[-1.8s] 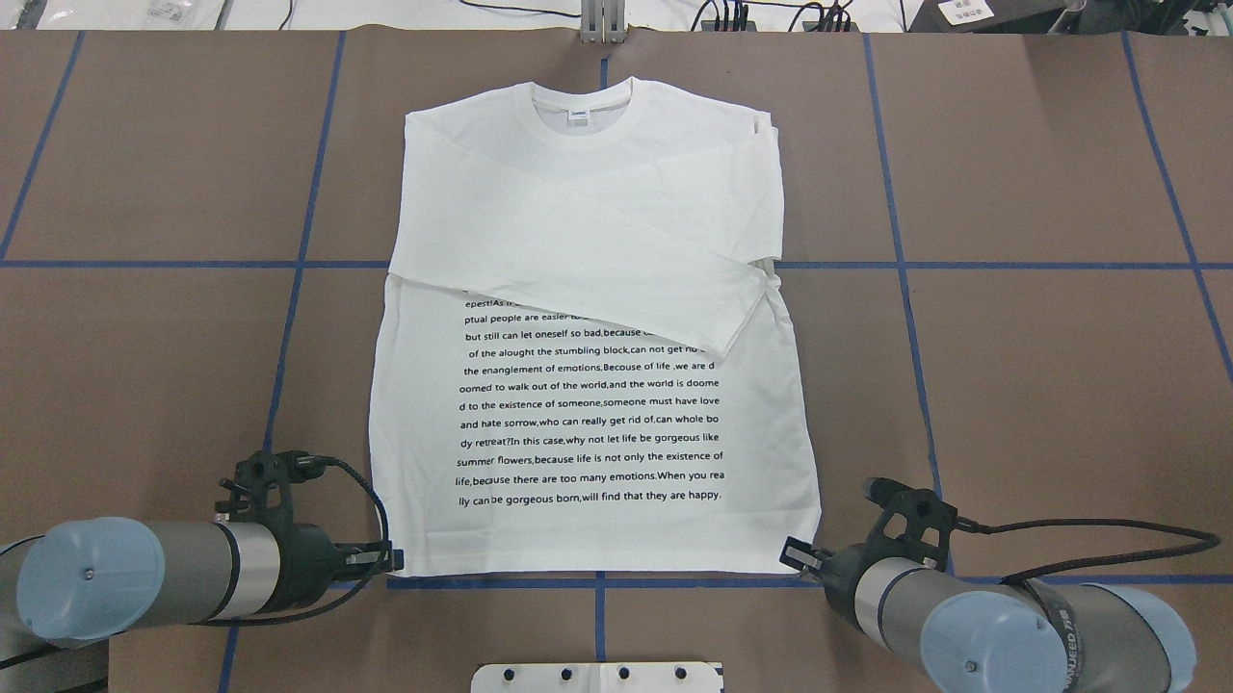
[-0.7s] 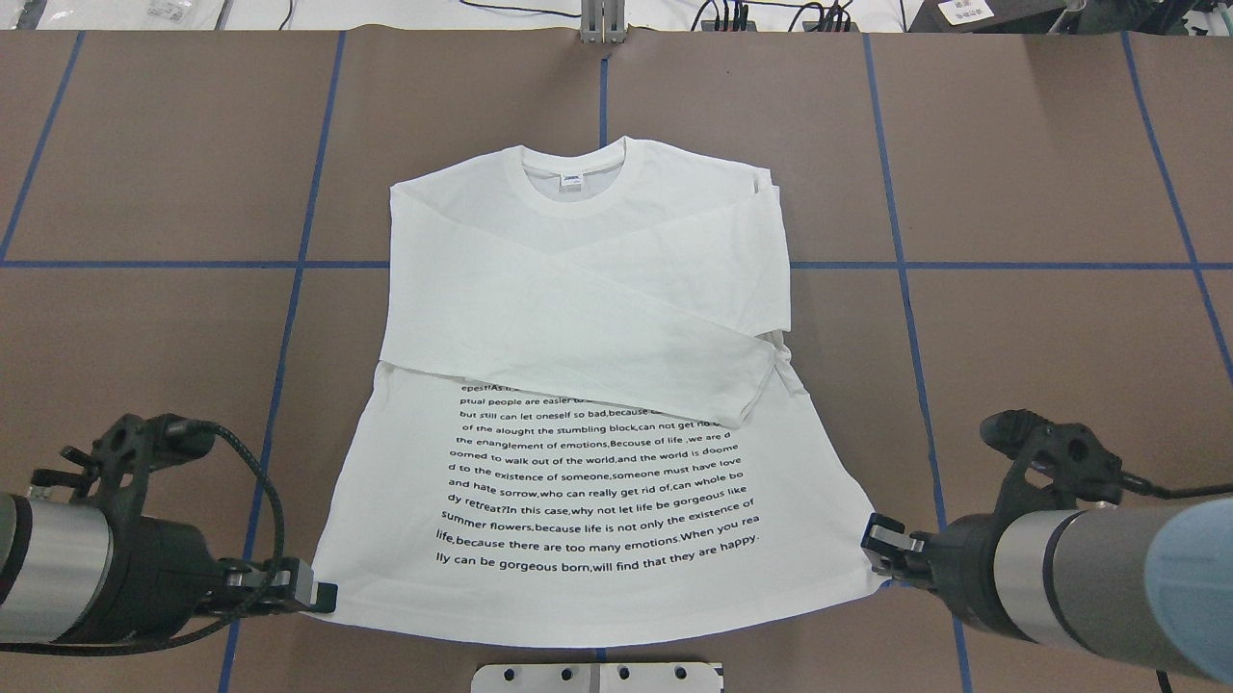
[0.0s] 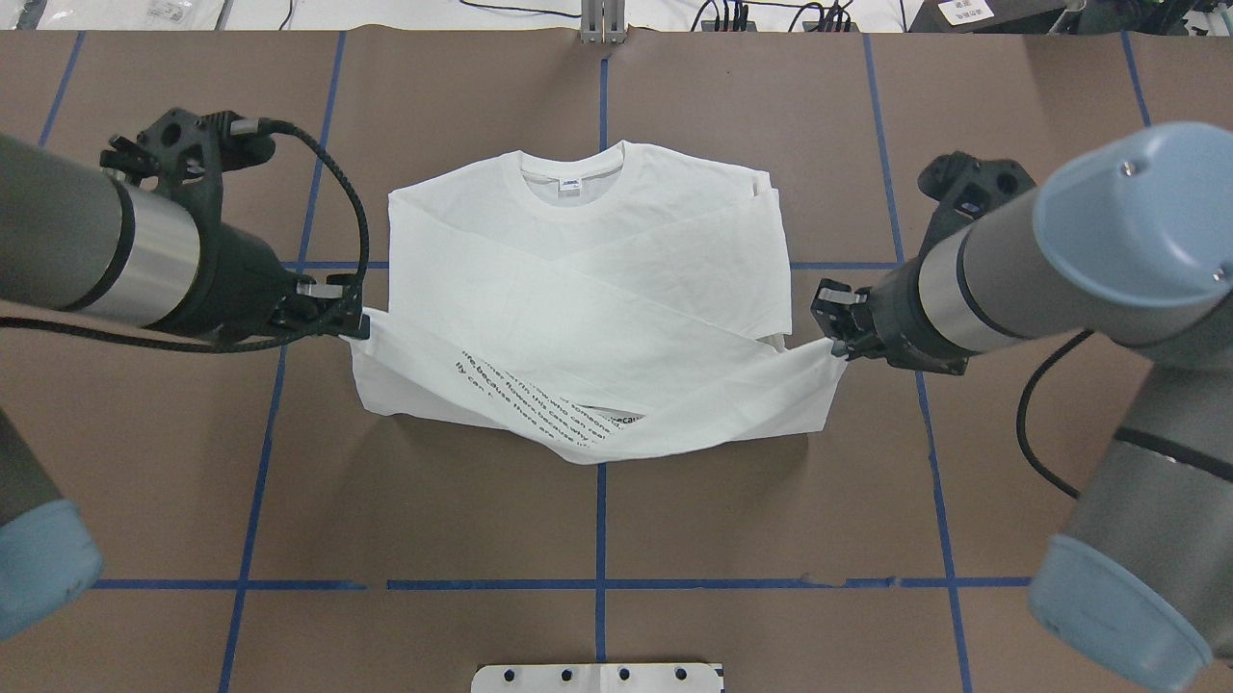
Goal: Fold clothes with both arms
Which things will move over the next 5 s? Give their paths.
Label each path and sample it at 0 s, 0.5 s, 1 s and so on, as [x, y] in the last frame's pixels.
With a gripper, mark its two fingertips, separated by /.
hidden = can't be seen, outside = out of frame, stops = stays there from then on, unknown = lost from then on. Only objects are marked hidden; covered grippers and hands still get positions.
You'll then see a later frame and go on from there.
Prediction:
white printed T-shirt: [593, 306] [587, 290] [584, 278] [585, 275] [586, 272] [586, 271] [586, 271] [586, 271] [584, 271] stops
robot's left gripper: [362, 330]/[365, 330] [348, 221]/[351, 221] [366, 182]/[369, 182] [390, 178]/[392, 178] [392, 180]/[396, 180] [362, 203]/[411, 206] [362, 302]/[428, 305] [366, 333]/[432, 333] [365, 354]/[426, 355] [385, 371]/[424, 372] [405, 371]/[406, 371]
robot's right gripper: [840, 352]/[843, 353] [810, 211]/[813, 212] [770, 138]/[773, 139] [774, 135]/[776, 136] [759, 162]/[764, 162] [721, 165]/[784, 169] [718, 168]/[787, 172] [716, 168]/[785, 171] [714, 168]/[783, 171] [716, 172]/[785, 176] [720, 176]/[789, 180]

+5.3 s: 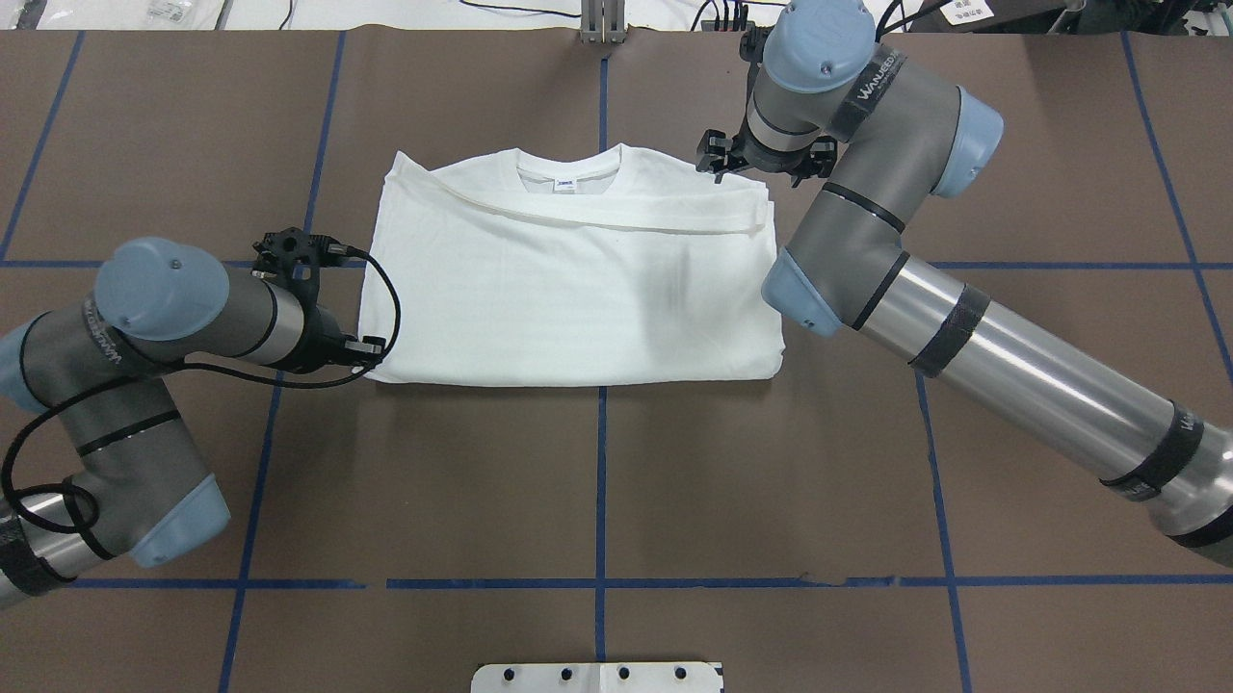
white printed T-shirt: [572, 271] [513, 262] [473, 242] stops
robot's left gripper: [371, 357]/[372, 357] [281, 257]/[282, 257] [275, 146]/[277, 147] [276, 120]/[292, 124] [242, 126]/[302, 142] [244, 131]/[305, 145] stops
robot's right gripper: [720, 177]/[789, 181] [716, 178]/[785, 181] [705, 179]/[775, 183] [665, 176]/[736, 181] [586, 173]/[653, 176] [563, 190]/[623, 190] [571, 202]/[617, 200] [576, 203]/[617, 201] [581, 203]/[621, 202] [595, 201]/[603, 201] [607, 216]/[609, 216]

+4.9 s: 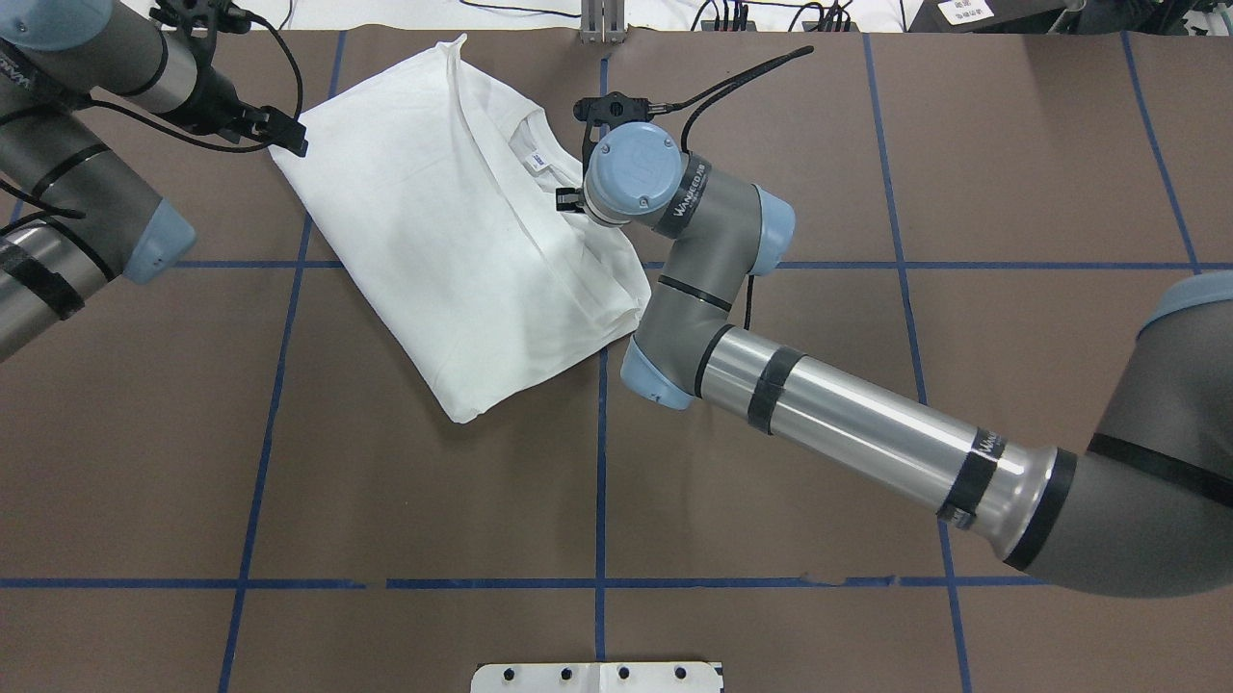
white printed T-shirt: [460, 231] [509, 269] [573, 307] [576, 314] stops
robot's right gripper: [601, 209]/[603, 209] [645, 270]/[648, 270] [700, 349]/[702, 348] [689, 361]/[720, 359] [619, 285]/[691, 284] [609, 232]/[676, 229] [622, 237]/[687, 231] [628, 253]/[691, 243] [642, 255]/[704, 238] [680, 244]/[741, 219] [741, 236]/[800, 203]

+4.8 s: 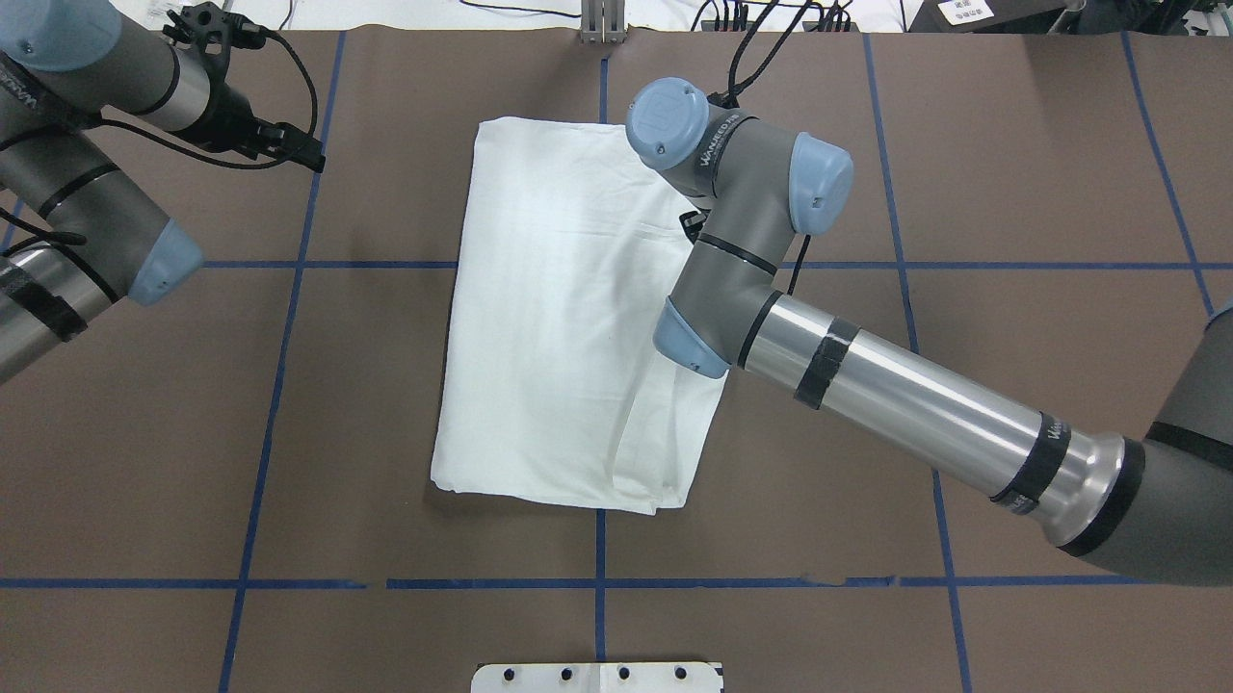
robot's left gripper: [261, 153]/[321, 166] [261, 152]/[322, 165] [261, 152]/[321, 165] [257, 156]/[318, 169] [257, 156]/[317, 170] [257, 156]/[317, 170] [257, 156]/[318, 169] [259, 154]/[319, 168] [259, 160]/[320, 171] [303, 267]/[366, 266] [367, 379]/[425, 364]
robot's right gripper: [726, 240]/[785, 210] [711, 238]/[775, 212] [617, 305]/[685, 299] [614, 376]/[682, 370] [627, 408]/[694, 400] [637, 412]/[705, 404] [701, 435]/[772, 426] [747, 452]/[822, 440] [686, 436]/[762, 428] [690, 441]/[764, 449] [703, 454]/[771, 473]

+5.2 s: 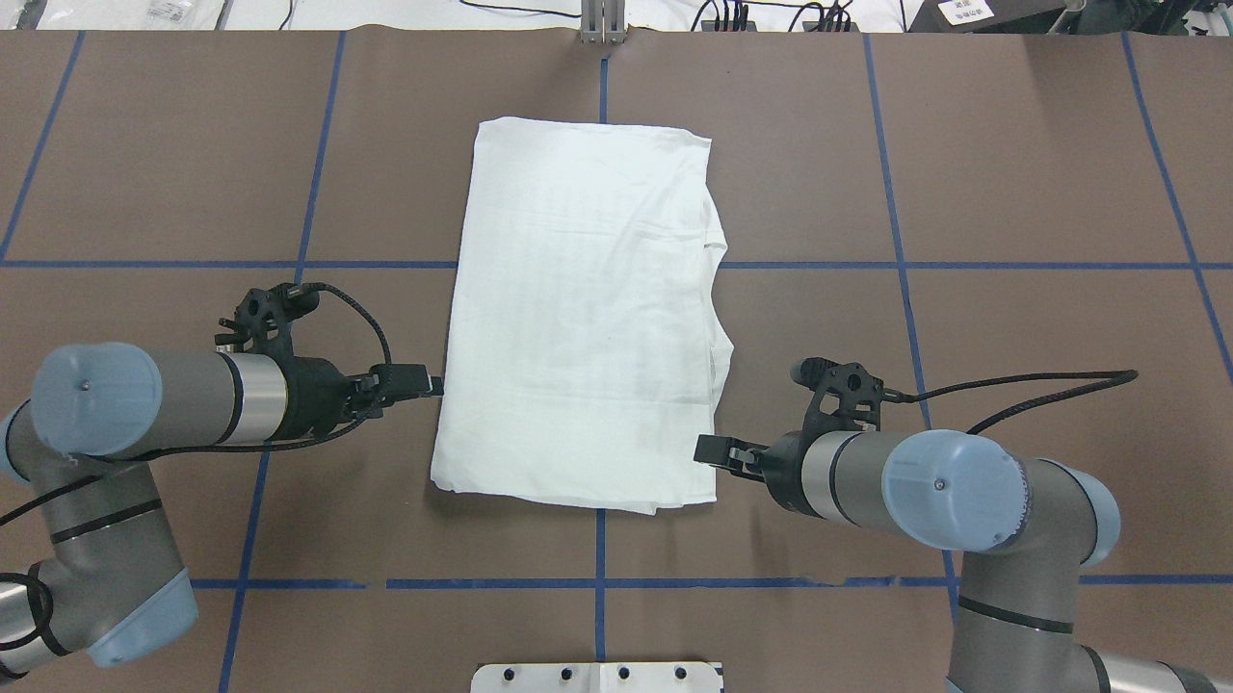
robot's left gripper: [383, 403]/[440, 384] [409, 443]/[465, 426] [428, 458]/[484, 442] [437, 468]/[488, 454] [457, 467]/[490, 458] [475, 463]/[477, 462] stops
robot's right gripper: [703, 454]/[770, 473] [702, 453]/[769, 473] [701, 453]/[768, 473] [701, 453]/[768, 473] [702, 453]/[769, 473] [699, 462]/[764, 490] [665, 478]/[722, 530] [640, 475]/[689, 535] [624, 467]/[668, 527] [624, 467]/[666, 526] [627, 467]/[663, 518]

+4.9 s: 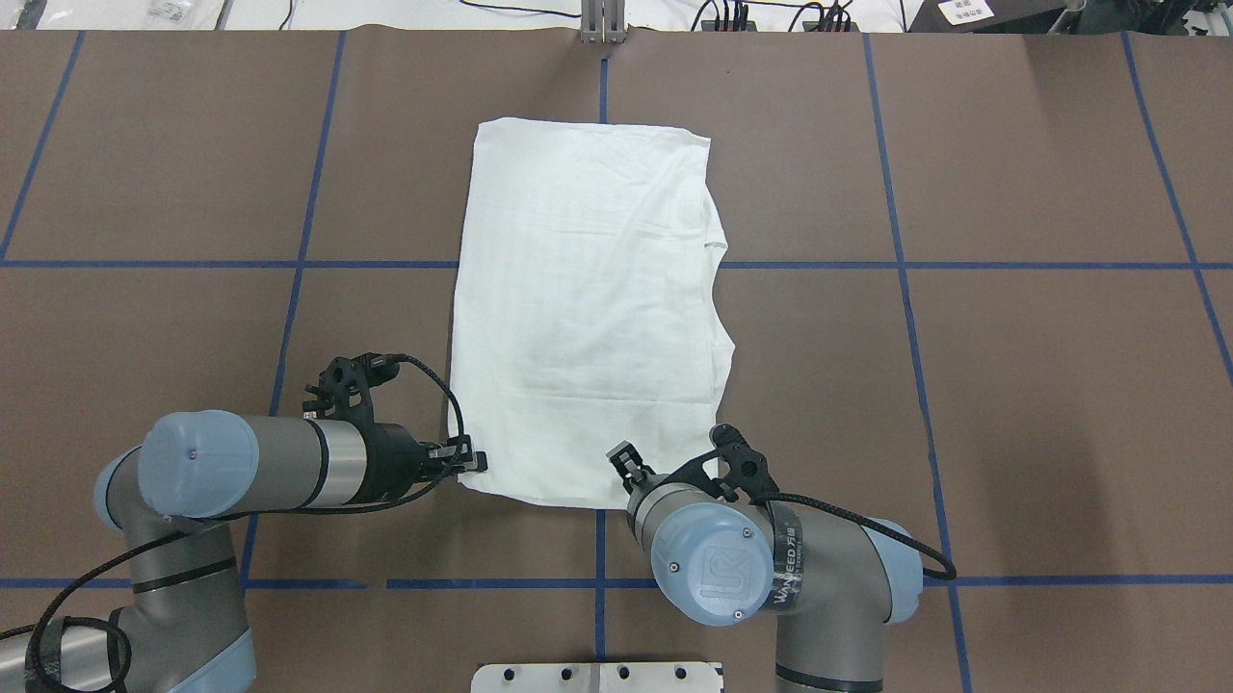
white printed T-shirt: [584, 316] [584, 316] [584, 316] [584, 316] [584, 322] [585, 356] [586, 363] [586, 347] [584, 333] [578, 324] [572, 314]
robot's left gripper: [483, 460]/[485, 460] [483, 460]/[485, 460] [483, 460]/[485, 459] [483, 460]/[486, 459] [485, 460]/[487, 459] [482, 466]/[485, 466] [470, 498]/[473, 497] [486, 426]/[489, 425] [480, 285]/[483, 284] [476, 243]/[479, 242] [474, 241]/[478, 240]
robot's right gripper: [626, 466]/[664, 520] [634, 467]/[671, 517] [640, 469]/[674, 516] [643, 482]/[651, 493] [645, 483]/[646, 485] [657, 501]/[658, 503] [665, 531]/[667, 533] [670, 440]/[672, 443] [663, 313]/[665, 315] [643, 253]/[645, 255] [645, 248]/[648, 249]

